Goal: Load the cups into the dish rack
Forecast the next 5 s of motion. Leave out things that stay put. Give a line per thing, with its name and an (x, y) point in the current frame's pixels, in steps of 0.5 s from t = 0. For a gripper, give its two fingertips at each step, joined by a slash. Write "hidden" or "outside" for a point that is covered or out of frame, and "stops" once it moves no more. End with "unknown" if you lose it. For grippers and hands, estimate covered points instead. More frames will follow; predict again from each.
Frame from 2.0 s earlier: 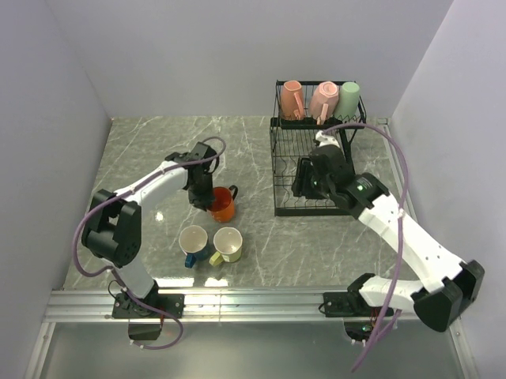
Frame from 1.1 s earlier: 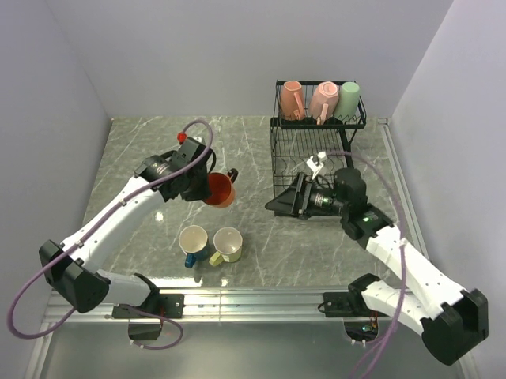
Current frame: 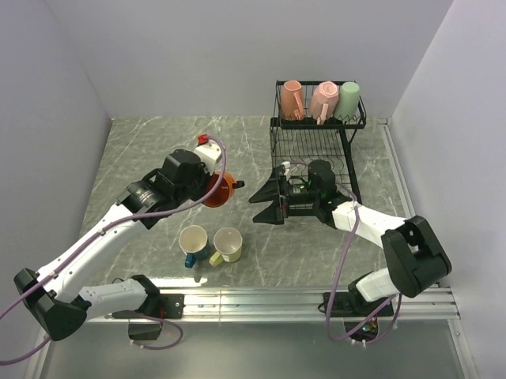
orange mug: (219, 189) (218, 191) (217, 192) (212, 194) (209, 192) (213, 183) (238, 173) (271, 163) (301, 171) (311, 171) (301, 162)
robot's left gripper: (205, 181)/(206, 182) (206, 179)/(207, 180) (208, 176)/(210, 177) (205, 178)/(206, 180) (199, 178)/(200, 180) (199, 170)/(210, 180) (207, 165)/(230, 185) (205, 160)/(230, 177) (201, 161)/(228, 175) (199, 162)/(226, 176) (197, 164)/(225, 177)
robot's right gripper: (250, 200)/(253, 219) (253, 202)/(255, 219) (243, 194)/(243, 212) (226, 192)/(225, 202) (221, 194)/(220, 199) (221, 188)/(220, 192) (247, 180)/(247, 182) (279, 173)/(278, 176) (303, 178)/(305, 180) (311, 182)/(314, 183) (299, 171)/(302, 171)

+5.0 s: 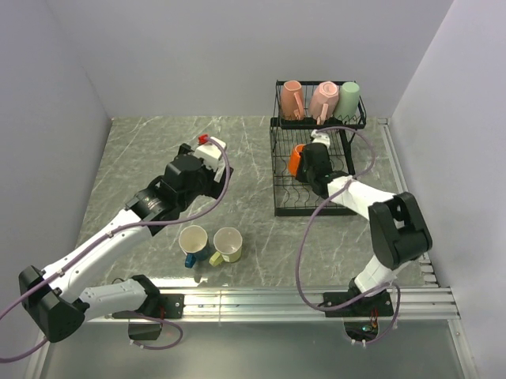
orange mug: (300, 161) (294, 159) (288, 156) stops
yellow mug: (228, 245) (228, 245) (228, 245) (228, 245) (228, 245) (228, 244) (232, 238) (240, 212) (247, 179) (240, 160) (238, 154)
robot's left gripper: (197, 164)/(224, 178) (197, 170)/(224, 183) (196, 176)/(223, 188) (207, 194)/(229, 209) (212, 218)/(231, 232) (213, 228)/(229, 240) (223, 233)/(224, 234) (228, 202)/(229, 202) (239, 174)/(239, 174) (218, 160)/(218, 160) (227, 156)/(228, 155)
robot's right gripper: (299, 171)/(301, 172) (285, 167)/(288, 167) (279, 169)/(295, 171) (292, 151)/(310, 154) (312, 166)/(332, 170) (319, 178)/(339, 183) (325, 184)/(345, 189) (307, 182)/(327, 185) (274, 182)/(286, 182) (269, 189)/(275, 188) (259, 183)/(260, 189)

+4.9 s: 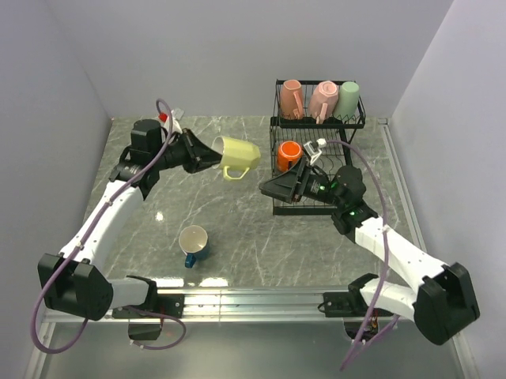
yellow mug: (236, 155) (251, 152) (258, 148) (262, 144) (263, 143) (272, 144) (292, 151) (323, 165) (320, 161) (316, 154) (314, 150)
robot's left gripper: (224, 158)/(225, 158) (240, 153)/(240, 153) (248, 151)/(248, 150) (252, 147)/(252, 147) (250, 147)/(251, 146) (252, 149)/(253, 148) (238, 172)/(247, 170) (226, 181)/(237, 180) (220, 177)/(230, 176) (215, 173)/(224, 171) (222, 170)/(231, 167)
robot's right gripper: (260, 184)/(262, 189) (256, 166)/(253, 173) (252, 158)/(248, 165) (252, 155)/(248, 162) (253, 161)/(252, 163) (253, 163)/(253, 165) (286, 160)/(287, 161) (317, 183)/(320, 185) (321, 184)/(324, 186) (314, 169)/(317, 170) (311, 166)/(314, 167)

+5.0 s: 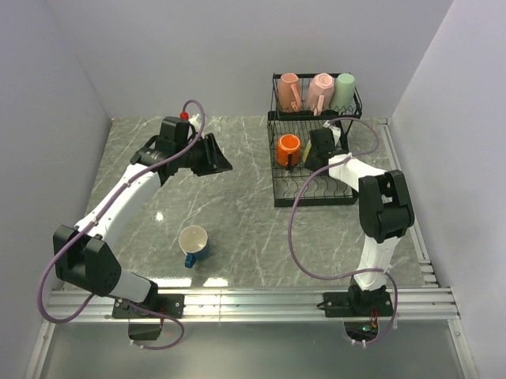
blue mug: (195, 245) (195, 245) (195, 245) (195, 245) (195, 245) (195, 246) (203, 231) (221, 197) (239, 162) (249, 142) (250, 138)
robot's left gripper: (223, 170)/(231, 167) (223, 174)/(231, 171) (216, 189)/(224, 188) (205, 225)/(213, 224) (199, 237)/(208, 235) (211, 242)/(212, 241) (215, 230)/(215, 230) (224, 185)/(224, 185) (234, 141)/(234, 141) (238, 131)/(238, 131) (237, 132)/(237, 132)
robot's right gripper: (309, 166)/(314, 167) (301, 160)/(314, 164) (317, 138)/(332, 144) (328, 152)/(343, 158) (328, 160)/(343, 166) (329, 165)/(344, 170) (328, 165)/(344, 170) (293, 167)/(309, 167) (277, 176)/(281, 178) (263, 170)/(265, 174) (252, 157)/(253, 161)

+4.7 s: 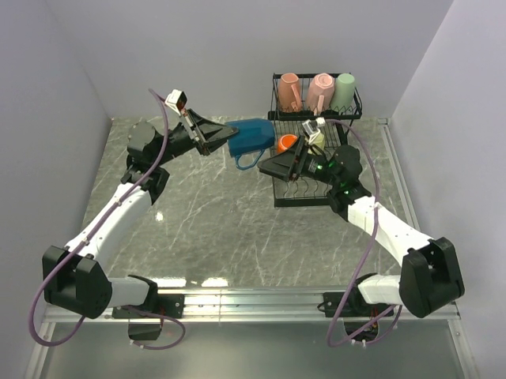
blue mug: (251, 139) (249, 137) (247, 134) (282, 146) (317, 157) (335, 165) (333, 162) (331, 159) stops
robot's left gripper: (237, 129)/(237, 129) (236, 130)/(236, 130) (234, 126)/(234, 126) (228, 144)/(230, 138) (216, 160)/(222, 154) (213, 166)/(221, 158) (210, 172)/(219, 164) (210, 174)/(219, 166) (210, 174)/(220, 166) (208, 174)/(218, 167) (217, 176)/(228, 169)
robot's right gripper: (258, 163)/(260, 168) (246, 155)/(246, 157) (235, 153)/(235, 154) (248, 154)/(249, 155) (315, 164)/(318, 165) (332, 179)/(335, 180) (330, 179)/(333, 180) (327, 173)/(330, 174) (322, 168)/(337, 174) (331, 156)/(348, 164) (340, 169)/(357, 175)

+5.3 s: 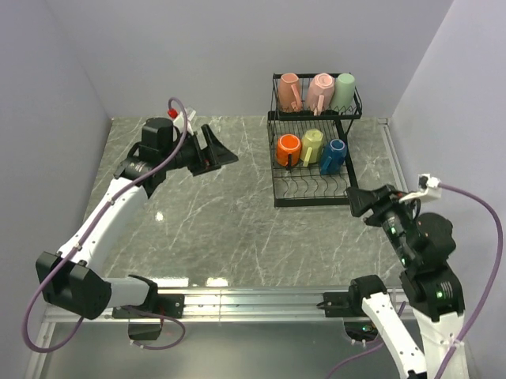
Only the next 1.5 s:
robot's left gripper: (220, 165)/(237, 157) (200, 134)/(223, 128) (170, 146)/(195, 147) (168, 147)/(194, 150)
robot's right gripper: (348, 186)/(364, 190) (346, 191)/(364, 197) (352, 189)/(369, 199) (352, 190)/(369, 201)

